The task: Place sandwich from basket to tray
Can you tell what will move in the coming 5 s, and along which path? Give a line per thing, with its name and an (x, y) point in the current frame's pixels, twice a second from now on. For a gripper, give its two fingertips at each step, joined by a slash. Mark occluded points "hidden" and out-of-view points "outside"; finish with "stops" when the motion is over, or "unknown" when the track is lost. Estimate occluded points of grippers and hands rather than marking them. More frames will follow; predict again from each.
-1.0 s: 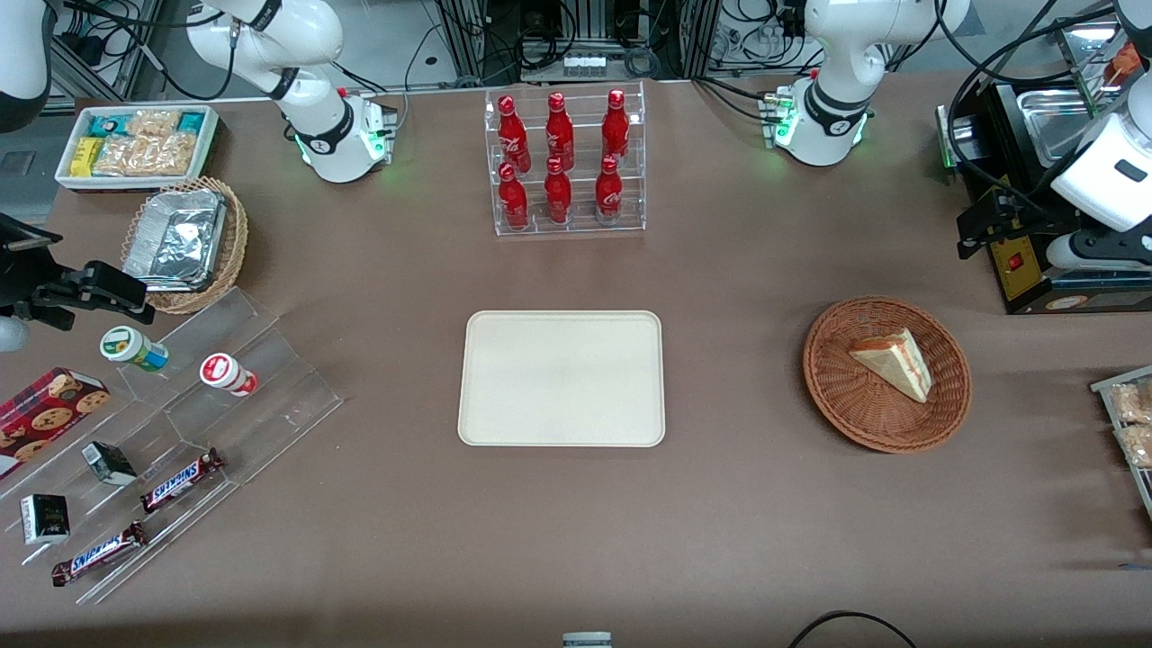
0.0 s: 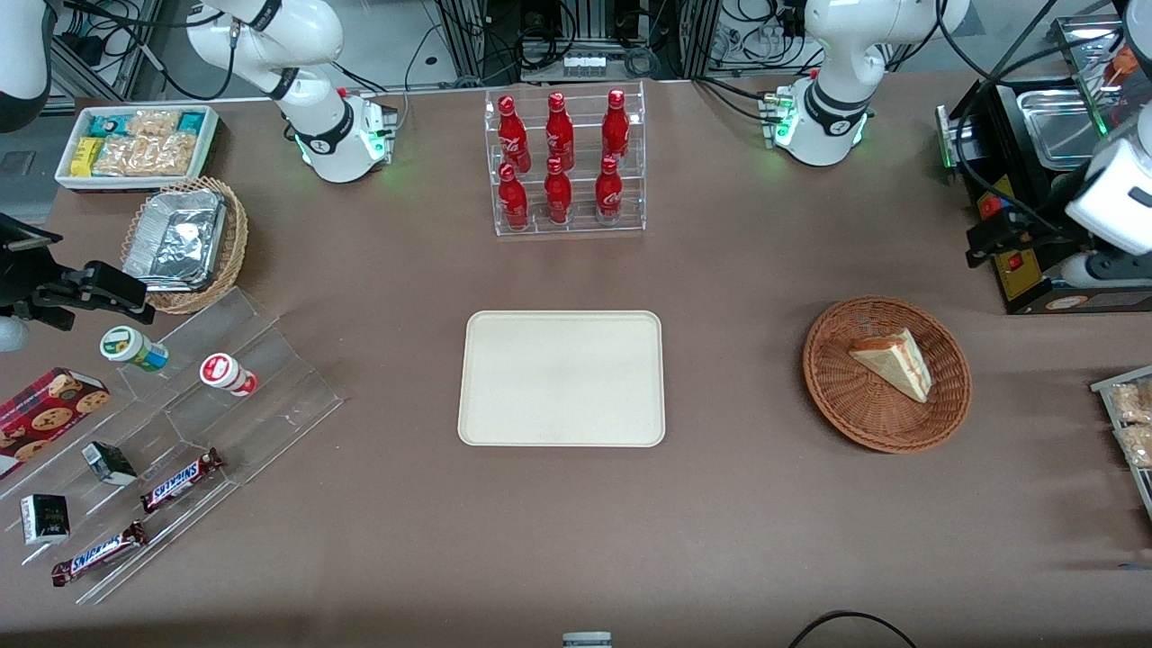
triangular sandwich: (896, 364) (896, 364) (896, 364) (896, 364) (896, 364) (896, 364) (882, 367) (787, 389) (663, 390) (617, 385) (619, 383)
gripper: (973, 261)/(1047, 257) (973, 301)/(1036, 286) (934, 338)/(982, 313) (901, 363)/(933, 329) (884, 373)/(910, 339) (886, 367)/(901, 348) (873, 369)/(889, 355) (784, 385)/(802, 376) (653, 382)/(672, 379) (606, 373)/(625, 373) (613, 375)/(632, 375)

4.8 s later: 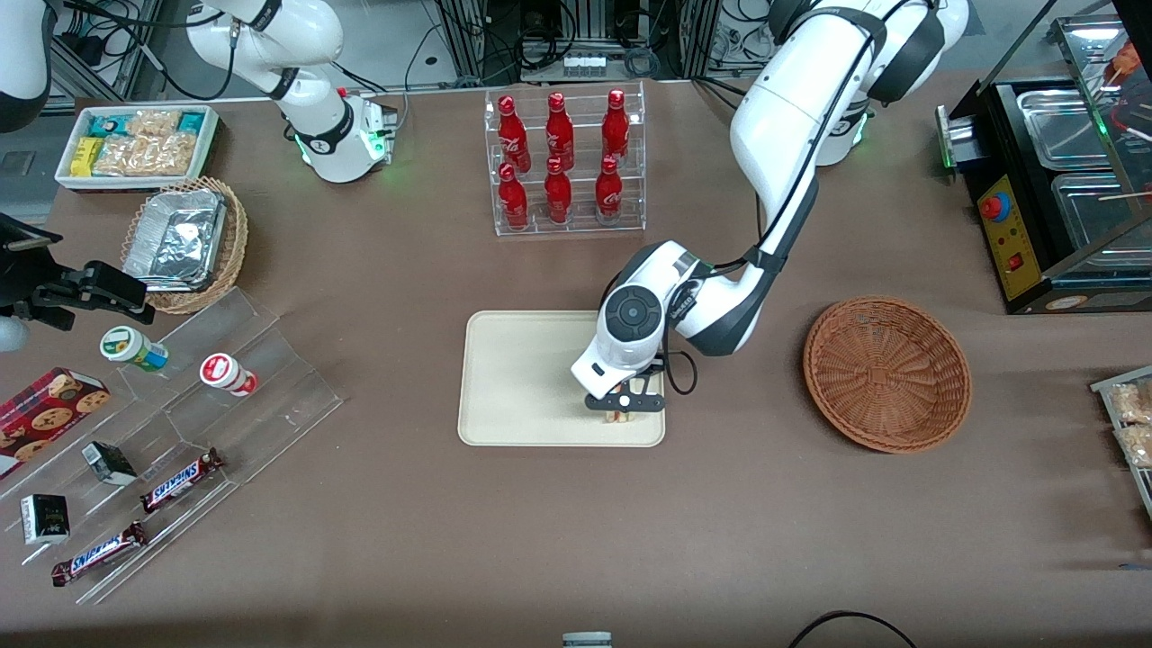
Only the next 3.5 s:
gripper: (612, 374)/(631, 375) (613, 375)/(635, 375) (626, 386)/(678, 383) (772, 383)/(831, 365) (883, 332)/(945, 313) (940, 266)/(1010, 256) (955, 254)/(1026, 246) (947, 257)/(1021, 250)

